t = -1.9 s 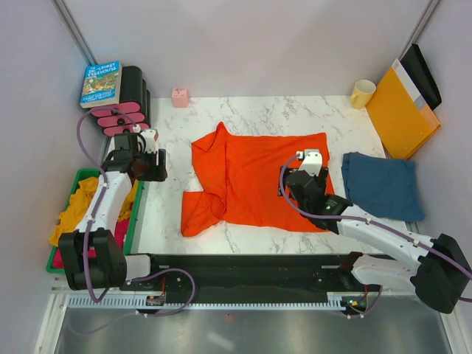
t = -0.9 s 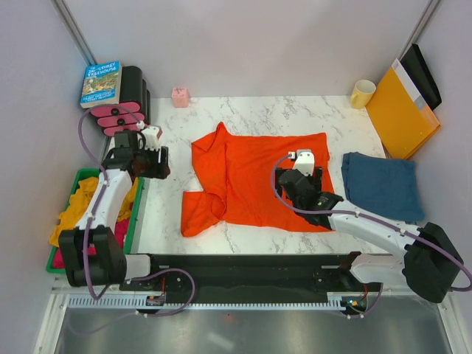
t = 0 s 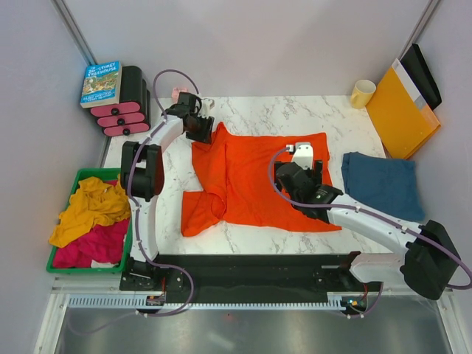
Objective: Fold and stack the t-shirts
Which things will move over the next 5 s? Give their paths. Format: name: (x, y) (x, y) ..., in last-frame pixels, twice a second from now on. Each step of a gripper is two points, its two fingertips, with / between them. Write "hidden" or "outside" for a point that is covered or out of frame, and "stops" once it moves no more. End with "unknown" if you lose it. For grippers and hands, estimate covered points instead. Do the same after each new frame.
orange t-shirt: (260, 182) (260, 182) (260, 182) (260, 182) (260, 183) (260, 183) (260, 183) (264, 181) (249, 167) (222, 146) (227, 154)
robot's left gripper: (203, 141)/(211, 143) (203, 142)/(211, 144) (202, 147)/(209, 149) (204, 150)/(204, 150) (205, 152)/(205, 152) (204, 154)/(204, 154) (204, 154)/(204, 154) (201, 149)/(201, 149) (167, 111)/(167, 111) (124, 86)/(124, 86) (87, 95)/(87, 95)
robot's right gripper: (282, 177)/(308, 176) (282, 179)/(307, 177) (282, 179)/(307, 177) (288, 175)/(313, 175) (312, 137)/(330, 141) (310, 129)/(326, 134) (311, 133)/(322, 137) (324, 139)/(324, 139) (331, 98)/(331, 98) (338, 114)/(338, 114) (404, 106)/(404, 106)

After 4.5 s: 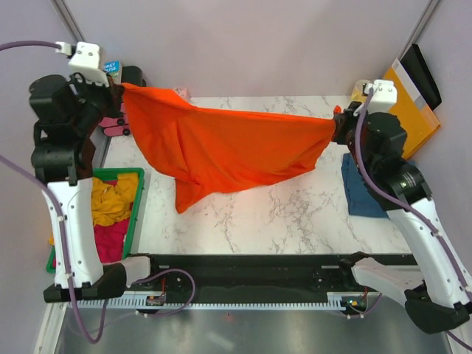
orange t-shirt: (221, 145) (227, 154) (233, 163) (233, 119) (239, 157) (243, 188) (245, 185) (251, 167) (252, 145) (245, 120) (244, 125)
robot's left gripper: (124, 86)/(124, 86) (87, 95)/(87, 95) (119, 82)/(119, 82) (117, 64)/(117, 64) (97, 136)/(97, 136) (103, 116)/(103, 116) (165, 122)/(165, 122) (179, 98)/(179, 98) (180, 92)/(180, 92) (131, 65)/(131, 65) (110, 115)/(110, 115)
robot's right gripper: (338, 114)/(338, 114) (404, 106)/(404, 106) (355, 114)/(355, 114) (347, 80)/(347, 80) (392, 110)/(392, 110) (370, 114)/(370, 114) (336, 147)/(336, 147) (327, 117)/(327, 117) (327, 111)/(327, 111) (364, 83)/(364, 83) (381, 104)/(381, 104)

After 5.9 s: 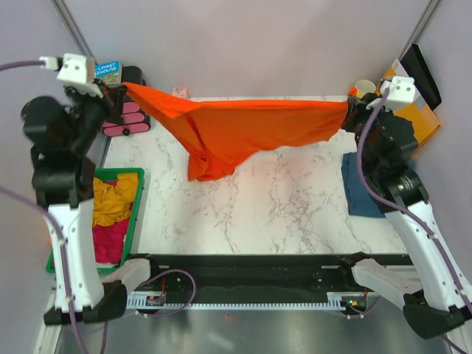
orange t-shirt: (235, 128) (235, 132) (235, 136) (235, 137) (239, 124) (233, 169) (244, 211) (246, 208) (247, 189) (249, 180) (249, 178)
robot's left gripper: (125, 84)/(125, 84) (99, 112)/(99, 112) (147, 103)/(147, 103) (131, 51)/(131, 51) (106, 91)/(106, 91) (90, 87)/(90, 87) (165, 145)/(165, 145) (171, 136)/(171, 136) (182, 109)/(182, 109) (189, 103)/(189, 103) (192, 100)/(192, 100)
robot's right gripper: (353, 96)/(353, 96) (380, 104)/(380, 104) (335, 124)/(335, 124) (329, 79)/(329, 79) (366, 86)/(366, 86) (368, 89)/(368, 89) (325, 143)/(325, 143) (312, 137)/(312, 137) (311, 118)/(311, 118) (318, 123)/(318, 123) (320, 123)/(320, 123)

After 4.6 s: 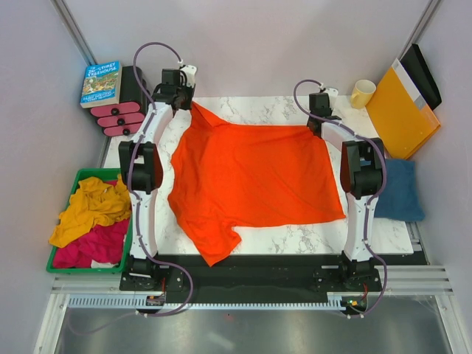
orange t-shirt: (249, 179) (249, 178) (249, 182) (246, 191) (246, 192) (246, 192) (246, 193) (247, 195) (247, 195) (247, 194) (244, 182)
robot's left gripper: (191, 103)/(191, 103) (191, 97)/(191, 97) (184, 113)/(184, 113) (182, 144)/(182, 144) (183, 165)/(183, 165) (185, 178)/(185, 178) (184, 188)/(184, 188) (185, 196)/(185, 196) (180, 179)/(193, 184) (195, 171)/(195, 171) (196, 151)/(196, 151)
robot's right gripper: (319, 124)/(319, 124) (322, 122)/(322, 122) (328, 138)/(328, 138) (328, 150)/(328, 150) (325, 161)/(325, 161) (325, 166)/(325, 166) (326, 167)/(326, 167) (327, 169)/(328, 169) (311, 151)/(331, 158) (308, 162)/(308, 162) (303, 152)/(303, 152)

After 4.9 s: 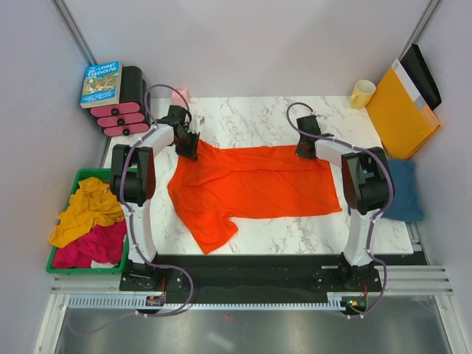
orange t-shirt: (245, 185) (241, 174) (238, 166) stops
robot's left gripper: (196, 159)/(196, 159) (193, 138)/(196, 138) (181, 128)/(191, 130) (184, 183)/(191, 185) (183, 194)/(192, 200) (178, 216)/(187, 223) (185, 208)/(195, 217) (192, 215)/(193, 216) (191, 210)/(191, 210) (162, 178)/(183, 186) (156, 174)/(177, 177)
robot's right gripper: (304, 154)/(304, 154) (300, 142)/(300, 142) (281, 132)/(299, 136) (284, 178)/(289, 179) (281, 186)/(288, 187) (279, 189)/(288, 190) (277, 193)/(287, 193) (278, 193)/(288, 193) (279, 190)/(292, 191) (283, 188)/(298, 189) (287, 187)/(303, 188)

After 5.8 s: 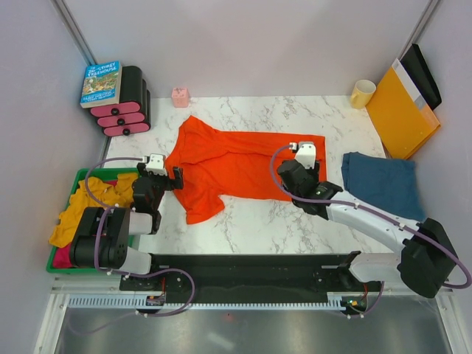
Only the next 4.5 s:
robot's left gripper: (159, 165)/(181, 168) (159, 165)/(181, 168) (158, 167)/(181, 168) (171, 168)/(193, 159) (190, 217)/(204, 210) (193, 185)/(214, 178) (186, 160)/(205, 155) (199, 152)/(207, 151) (203, 159)/(206, 158) (205, 158)/(205, 158)
robot's right gripper: (289, 177)/(306, 178) (293, 178)/(312, 179) (301, 185)/(321, 186) (295, 186)/(314, 185) (291, 183)/(310, 182) (282, 180)/(300, 179) (268, 165)/(286, 163) (262, 163)/(280, 160) stops

